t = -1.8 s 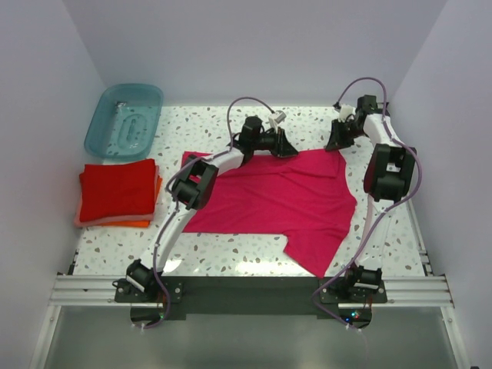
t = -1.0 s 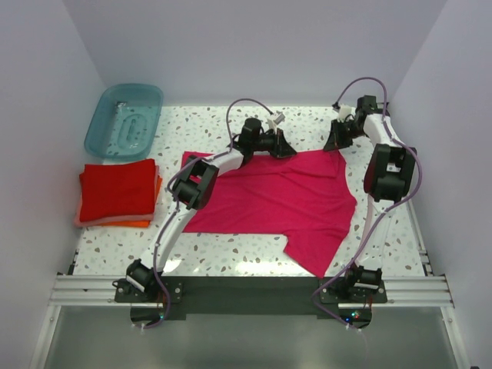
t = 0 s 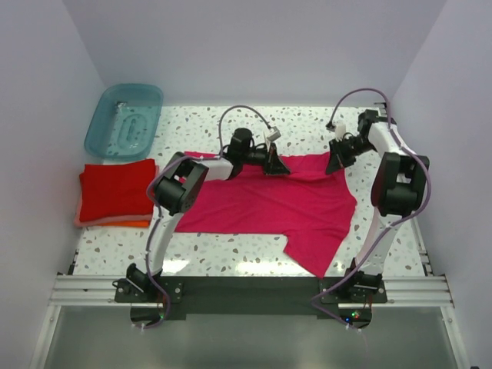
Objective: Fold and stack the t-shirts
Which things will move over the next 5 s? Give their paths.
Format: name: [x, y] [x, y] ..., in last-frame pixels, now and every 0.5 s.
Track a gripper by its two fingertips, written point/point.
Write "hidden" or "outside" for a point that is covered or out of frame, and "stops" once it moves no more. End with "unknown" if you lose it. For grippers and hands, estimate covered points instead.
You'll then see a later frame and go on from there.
magenta t-shirt: [272, 200] [272, 201] [272, 201] [272, 201] [272, 201] [272, 200] [273, 191] [275, 176] stops
robot's left gripper: [291, 172]/[291, 172] [286, 183]/[287, 188] [221, 134]/[226, 139] [193, 136]/[200, 143] [185, 146]/[191, 154] [182, 153]/[183, 155] [183, 148]/[183, 148] [182, 133]/[188, 138] [171, 128]/[182, 138] [181, 181]/[189, 190] [182, 182]/[189, 193]
robot's right gripper: [326, 173]/[326, 173] [328, 180]/[332, 178] [332, 150]/[339, 150] [329, 156]/[335, 156] [330, 155]/[330, 155] [331, 157]/[331, 157] [339, 152]/[339, 152] [342, 128]/[351, 128] [343, 146]/[360, 137] [327, 221]/[332, 211] [331, 224]/[335, 215]

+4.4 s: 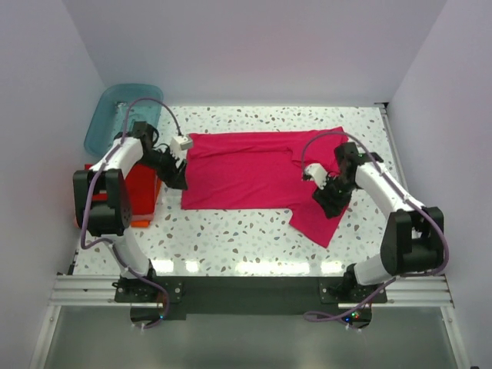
magenta t-shirt: [275, 176] [275, 176] [275, 176] [275, 176] [275, 176] [276, 178] [275, 179] [272, 173] [271, 166] stops
robot's left gripper: [181, 178]/[188, 188] [181, 181]/[189, 192] [185, 191]/[187, 201] [191, 204]/[190, 210] [187, 207]/[187, 212] [186, 209]/[186, 209] [184, 195]/[184, 195] [185, 185]/[185, 185] [189, 168]/[189, 168] stops
robot's right gripper: [328, 217]/[333, 207] [331, 223]/[335, 213] [334, 221]/[334, 221] [334, 222]/[334, 222] [333, 222]/[333, 222] [334, 223]/[334, 223] [336, 211]/[336, 211] [335, 187]/[335, 187] [335, 167]/[335, 167] [335, 162]/[335, 162] [333, 162]/[333, 162]

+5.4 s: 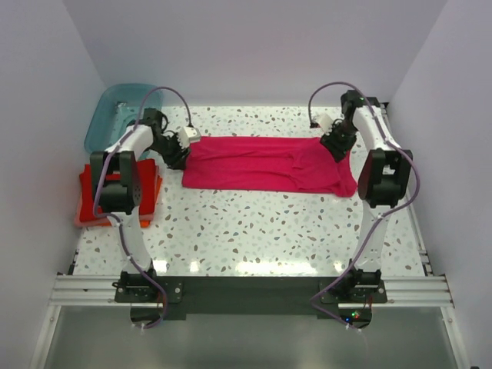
robot's left gripper: [183, 161]/[186, 168] [176, 173]/[185, 179] [176, 175]/[185, 181] [177, 177]/[186, 182] [182, 180]/[188, 184] [185, 182]/[190, 185] [187, 185]/[187, 185] [183, 187]/[183, 187] [182, 185]/[186, 187] [237, 153]/[241, 161] [291, 188]/[296, 196]
robot's right gripper: [337, 162]/[341, 155] [337, 193]/[345, 189] [338, 192]/[346, 188] [342, 192]/[348, 189] [342, 194]/[346, 193] [343, 194]/[348, 192] [348, 190]/[348, 190] [354, 195]/[354, 195] [351, 201]/[357, 199] [346, 183]/[354, 182] [338, 192]/[345, 192]

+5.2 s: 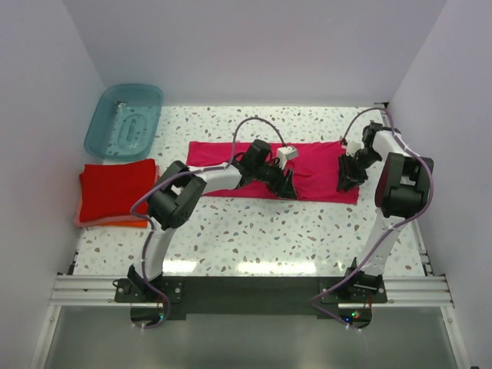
robot's left gripper: [291, 191]/[297, 198] [296, 194]/[303, 198] [296, 183]/[299, 189] [301, 190]/[298, 198] [301, 196]/[298, 203] [304, 194]/[302, 200] [304, 195]/[304, 195] [301, 181]/[301, 181] [297, 164]/[297, 164] [292, 157]/[292, 157] [286, 152]/[287, 157]
robot's right gripper: [337, 190]/[342, 191] [337, 190]/[337, 190] [337, 190]/[337, 190] [336, 189]/[336, 189] [335, 190]/[335, 190] [335, 190]/[335, 190] [333, 189]/[333, 189] [331, 172]/[331, 172] [328, 159]/[328, 159] [324, 151]/[324, 151] [322, 154]/[326, 154]

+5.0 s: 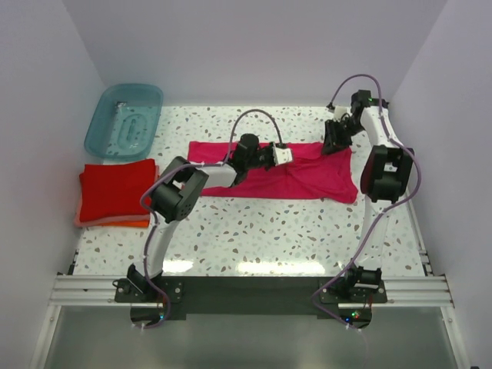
magenta t-shirt: [271, 171] [271, 171] [271, 171] [276, 168] [280, 166] [280, 178] [279, 194] [279, 195] [271, 185] [268, 180] [267, 191]
robot's left gripper: [286, 152]/[287, 157] [237, 140]/[244, 149] [207, 177]/[213, 186] [198, 179]/[203, 187] [213, 184]/[214, 191] [239, 222]/[237, 226] [244, 173]/[245, 180] [250, 165]/[253, 170] [228, 168]/[232, 172] [235, 173]/[237, 177] [247, 191]/[247, 192]
robot's right gripper: [322, 154]/[326, 154] [341, 176]/[347, 175] [347, 192]/[350, 191] [356, 183]/[356, 183] [357, 167]/[365, 165] [363, 156]/[375, 153] [354, 180]/[356, 180] [341, 180]/[341, 180] [312, 137]/[312, 137] [301, 119]/[305, 117] [305, 116]/[310, 113]

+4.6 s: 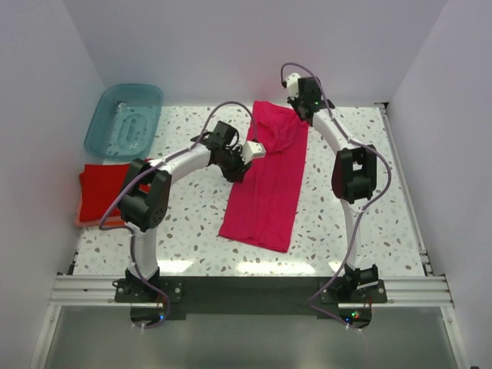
magenta t-shirt: [268, 179] [267, 195] [267, 203] [268, 205] [268, 203] [268, 186] [263, 173] [261, 169] stops
robot's left gripper: [241, 177]/[242, 181] [248, 198]/[248, 199] [246, 189]/[247, 191] [247, 172]/[248, 172] [246, 177]/[247, 178] [242, 160]/[242, 160] [238, 147]/[240, 147] [220, 109]/[235, 124] [230, 178]/[233, 204] [240, 227]/[238, 241] [240, 226]/[239, 233]
robot's right gripper: [303, 113]/[307, 110] [306, 126]/[310, 124] [306, 147]/[307, 146] [294, 161]/[294, 161] [290, 173]/[290, 173] [287, 154]/[287, 154] [283, 143]/[286, 141] [281, 103]/[296, 94] [295, 189]/[300, 168] [294, 238]/[293, 226] [291, 238]/[289, 228]

